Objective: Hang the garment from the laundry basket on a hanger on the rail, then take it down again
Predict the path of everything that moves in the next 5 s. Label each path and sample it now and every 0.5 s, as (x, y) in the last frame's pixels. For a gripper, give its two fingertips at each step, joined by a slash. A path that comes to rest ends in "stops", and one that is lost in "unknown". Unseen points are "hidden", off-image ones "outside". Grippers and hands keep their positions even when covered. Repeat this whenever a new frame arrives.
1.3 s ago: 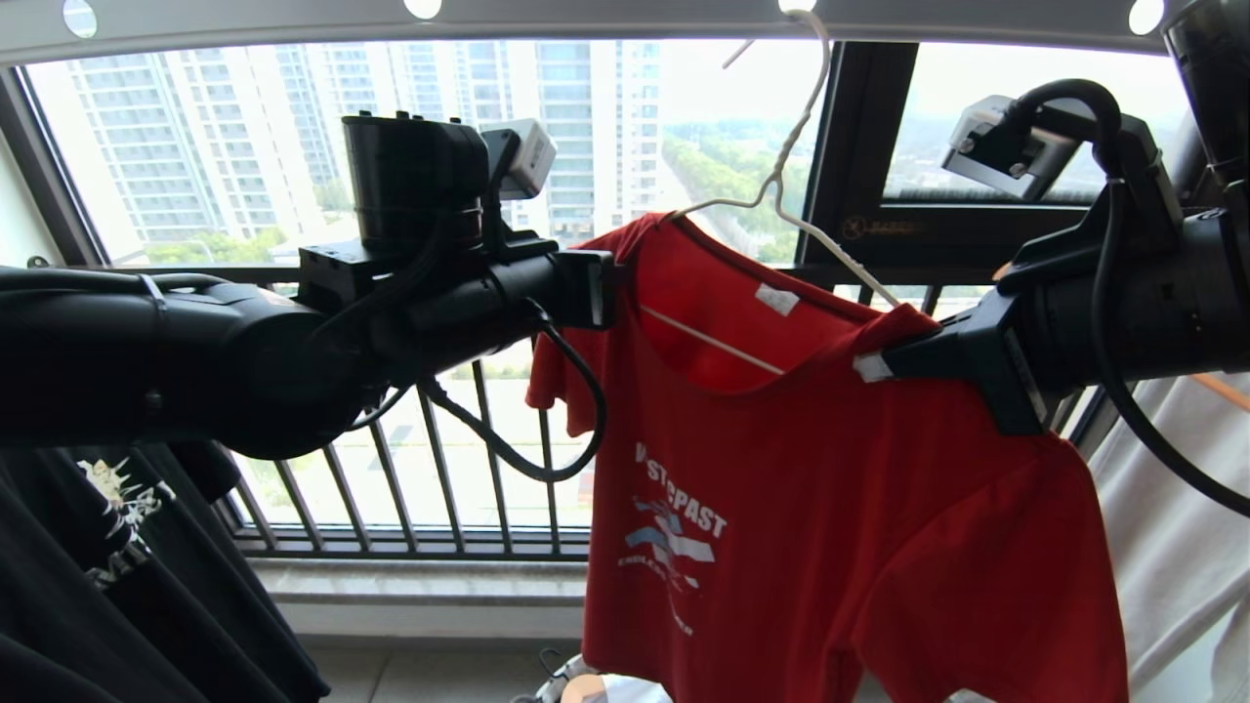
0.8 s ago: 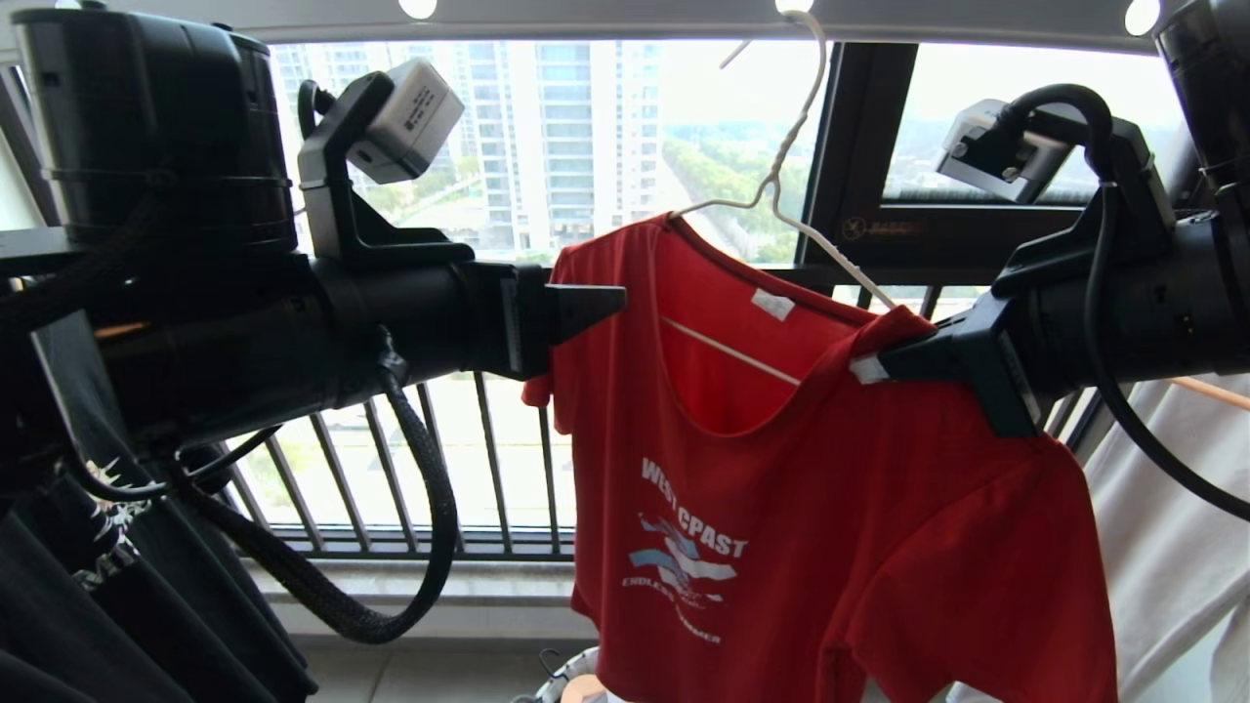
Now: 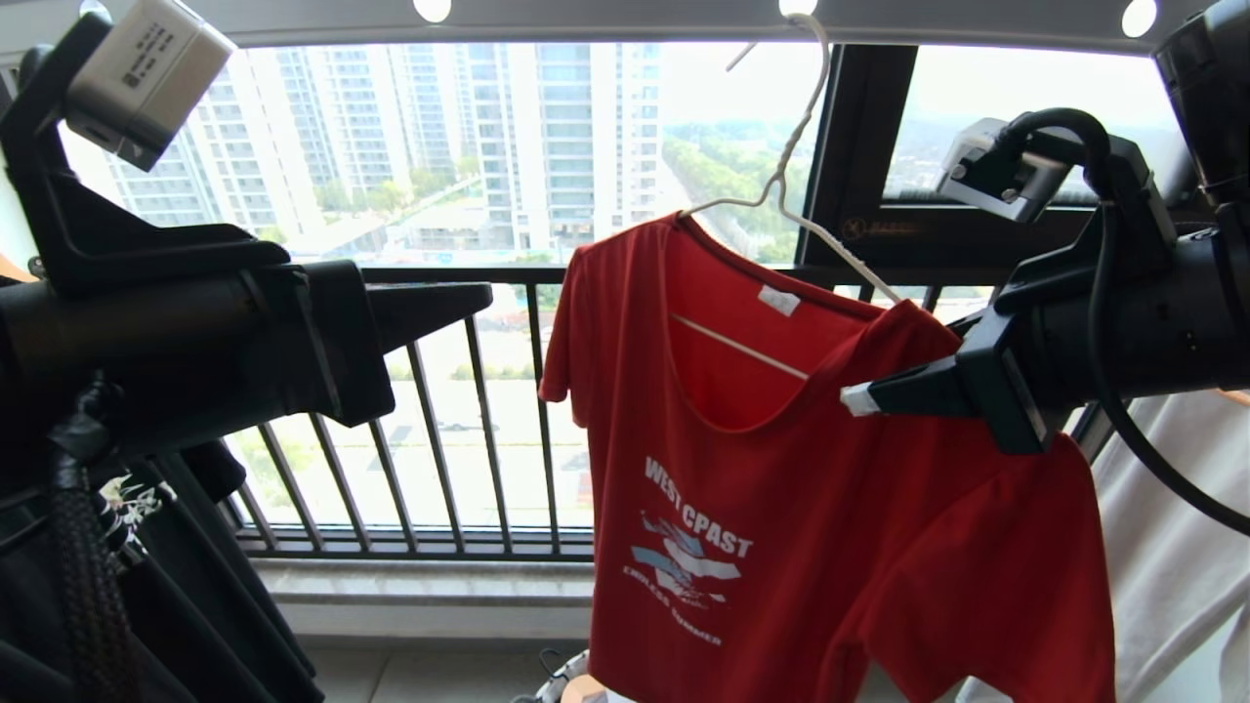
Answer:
red t-shirt: (809, 500) (796, 492) (784, 485) (779, 480) (809, 488) (821, 492) (813, 492) (819, 488) (806, 488) stops
white wire hanger: (789, 273) (779, 271) (770, 268) (765, 267) (782, 275) (793, 279) (791, 277) (788, 273) (780, 273) stops
robot's left gripper: (483, 284)/(487, 284) (508, 316)/(512, 316) (485, 332)/(489, 333) (273, 379)/(276, 379) outside outside outside outside outside outside outside
robot's right gripper: (852, 393)/(885, 358) (987, 424)/(1034, 345) outside outside outside outside outside outside outside stops

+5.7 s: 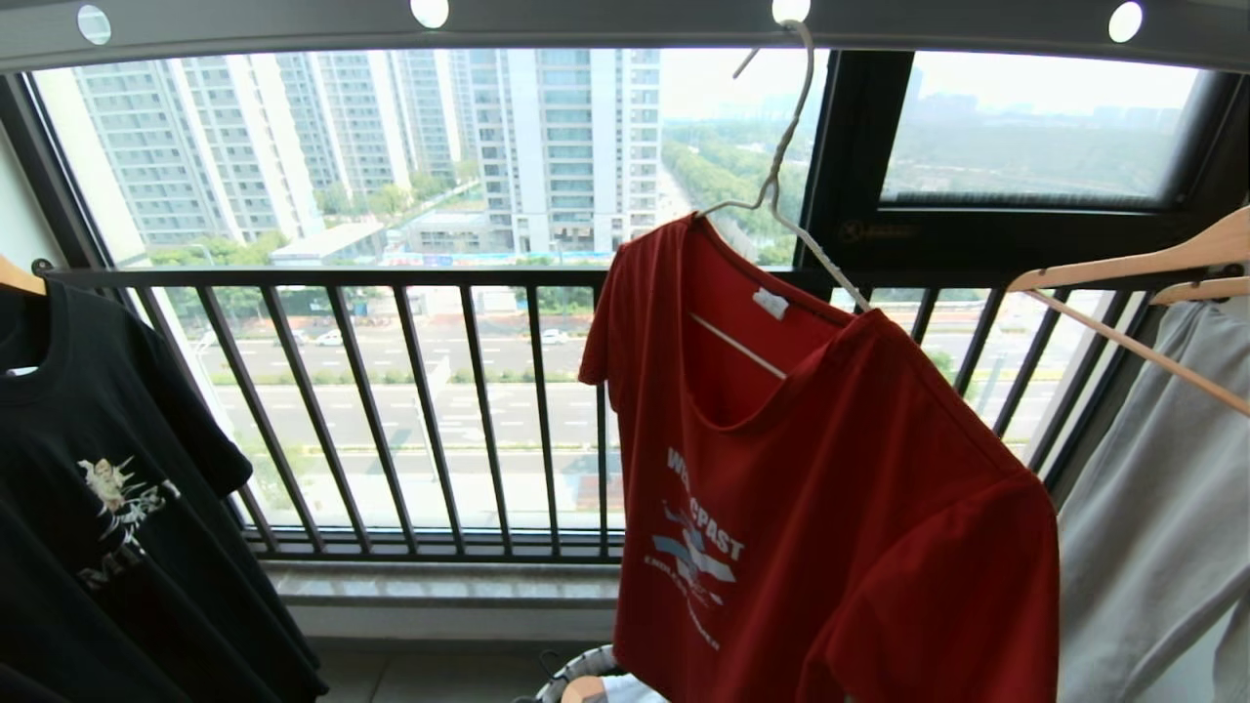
red t-shirt: (812, 496) (805, 491) (798, 485) (775, 481) (794, 491) (826, 499) (766, 484) (758, 468) (770, 463) (799, 455) (838, 486)
white wire hanger: (789, 279) (782, 275) (774, 270) (761, 268) (775, 274) (792, 283) (756, 268) (757, 257) (769, 250) (791, 237) (825, 251)
robot's right gripper: outside outside (1141, 212)/(1142, 212) (860, 176)/(909, 168) (715, 173)/(811, 170) (687, 206)/(791, 201) (703, 212)/(752, 210) (723, 204)/(728, 204) (733, 198)/(739, 198) (750, 177)/(755, 177) (774, 137)/(780, 136)

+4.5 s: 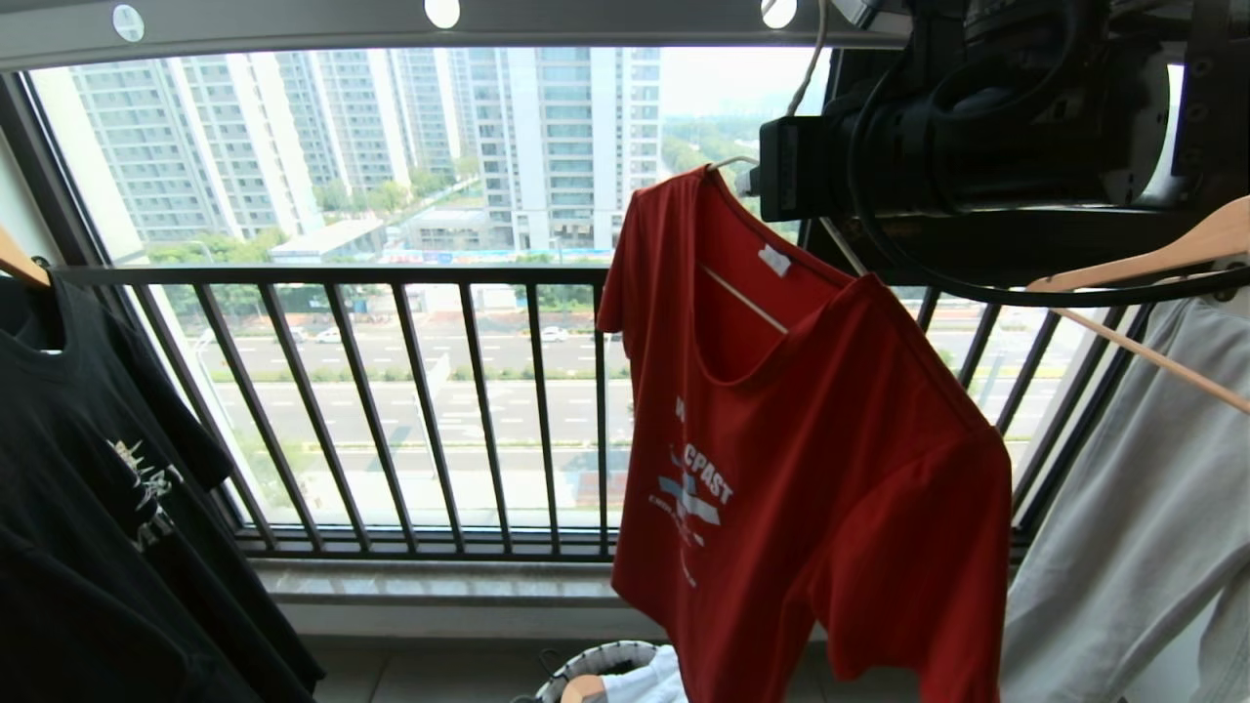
red t-shirt: (797, 453) (835, 484) (873, 515) (877, 579) (844, 651) (743, 628) (699, 596) (687, 596) (676, 601) stops
white wire hanger: (789, 236) (822, 250) (856, 264) (868, 345) (849, 451) (742, 436) (684, 420) (671, 436) (664, 439) stops
robot's left gripper: outside outside outside outside outside outside outside outside (271, 583)/(274, 585) (501, 492)/(504, 493) (536, 451)/(568, 461)
robot's right gripper: (749, 179)/(754, 179) (772, 141)/(778, 140) (799, 152)/(805, 151) (810, 303)/(815, 301) (790, 394)/(793, 390) (693, 397)/(696, 393) (650, 389)/(653, 387) (642, 409)/(645, 407) (635, 412)/(638, 409) stops

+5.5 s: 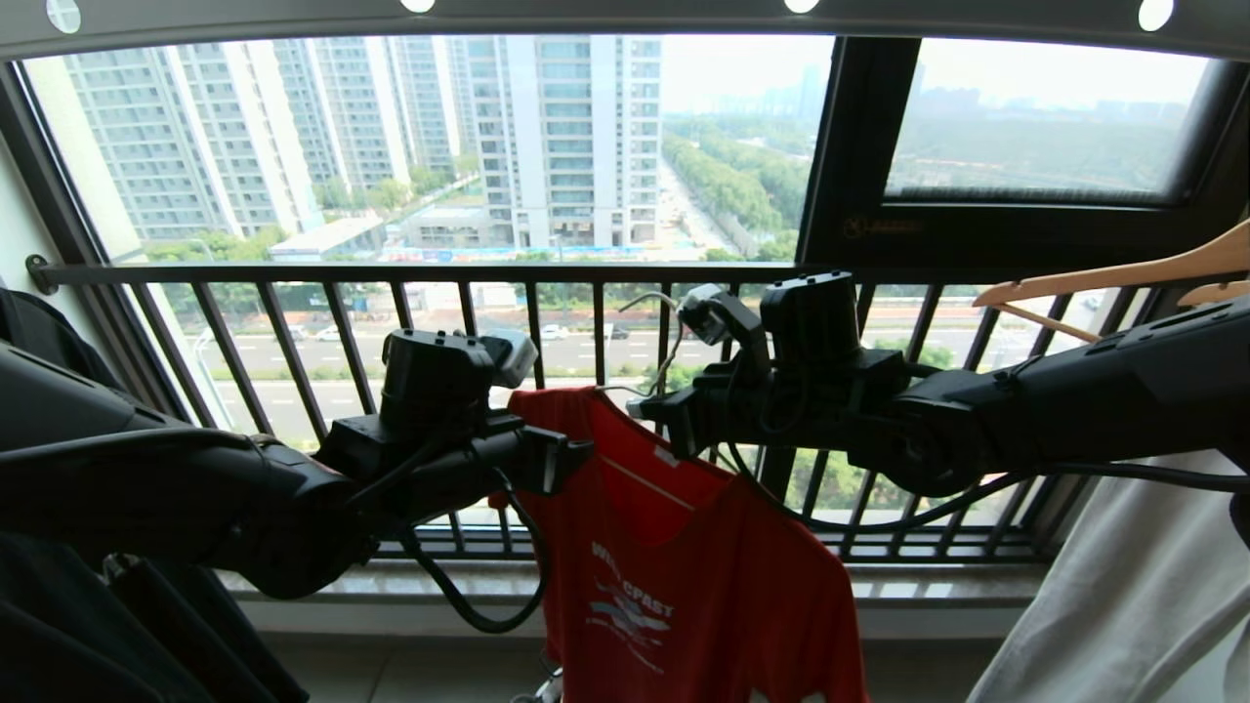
red t-shirt: (676, 594) (677, 593) (680, 590) (680, 590) (680, 590) (680, 590) (680, 590) (669, 579) (654, 564) (643, 546) (641, 543)
robot's left gripper: (531, 426)/(595, 441) (523, 412)/(598, 427) (519, 407)/(598, 421) (524, 409)/(605, 424) (527, 416)/(608, 431) (509, 392)/(590, 407) (510, 390)/(569, 401) (528, 372)/(531, 373) (505, 369)/(507, 369) (477, 351)/(479, 350) (474, 359)/(476, 358)

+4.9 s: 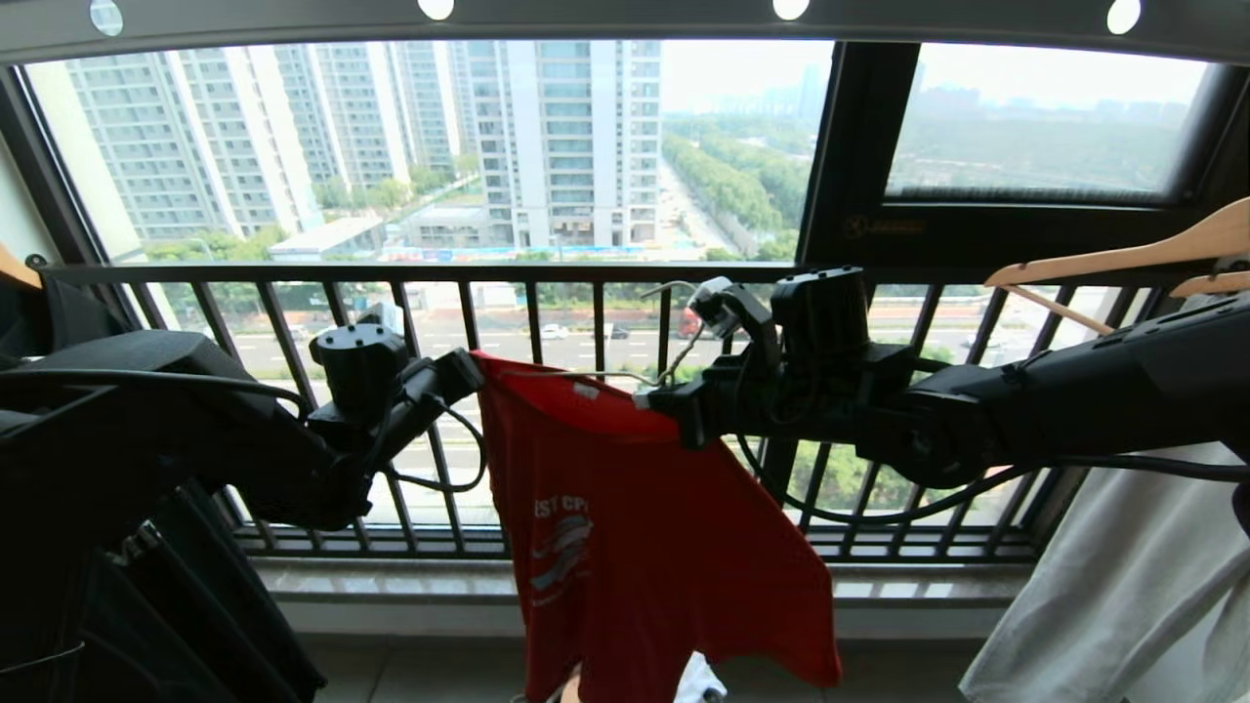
red t-shirt: (641, 543) (641, 545) (642, 547) (645, 549) (649, 560) (657, 568) (664, 568) (663, 569) (660, 575) stops
white wire hanger: (656, 420) (649, 389) (644, 363) (641, 349) (642, 348) (646, 350) (649, 337) (647, 330) (645, 346) (643, 362) (634, 352)
robot's left gripper: (473, 354)/(475, 353) (475, 372)/(478, 371) (512, 382)/(514, 382) (543, 363)/(546, 362) (577, 399)/(579, 399) (574, 451)/(576, 452) (584, 544)/(587, 546) (607, 601)/(609, 603) (609, 593)/(612, 595) (582, 453)/(585, 454) (575, 465)/(578, 466)
robot's right gripper: (647, 396)/(651, 394) (652, 386)/(655, 384) (639, 327)/(643, 326) (626, 309)/(629, 309) (626, 314)/(629, 314) (631, 308)/(634, 308) (640, 298)/(643, 298) (639, 275)/(642, 275) (639, 279)/(643, 279) (634, 324)/(638, 324) (627, 315)/(630, 315)

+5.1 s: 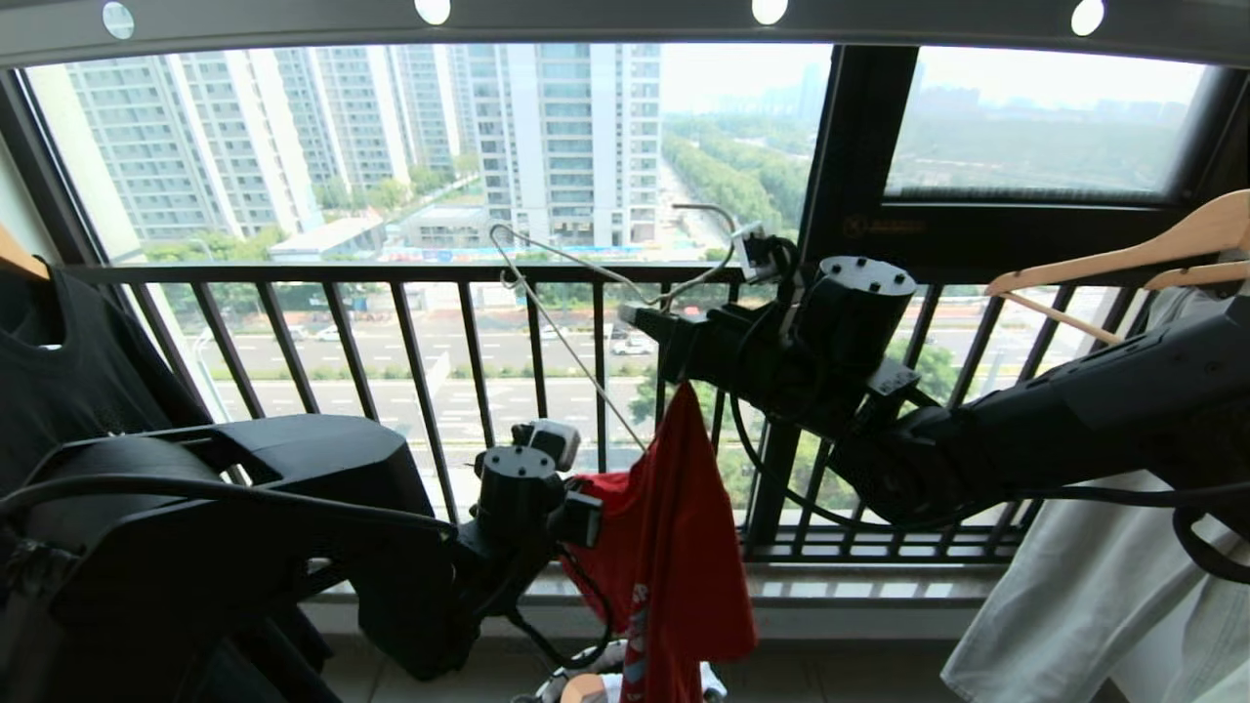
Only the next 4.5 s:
red t-shirt: (660, 582) (673, 582) (667, 616) (583, 690) (598, 637) (604, 613) (588, 668) (589, 668) (612, 676) (625, 681)
white wire hanger: (633, 350) (653, 333) (656, 343) (658, 342) stops
robot's left gripper: (583, 476)/(586, 476) (628, 582)/(630, 585) (620, 664)/(621, 668) (602, 609)/(604, 613) (587, 475)/(590, 477) (583, 518)/(585, 520) (584, 568)/(586, 570) (581, 573)/(583, 575) (567, 563)/(598, 589) (558, 556)/(606, 593)
robot's right gripper: (626, 307)/(629, 307) (645, 290)/(648, 290) (656, 297)/(660, 297) (657, 295)/(660, 294) (658, 299)/(661, 299) (660, 296)/(663, 295) stops

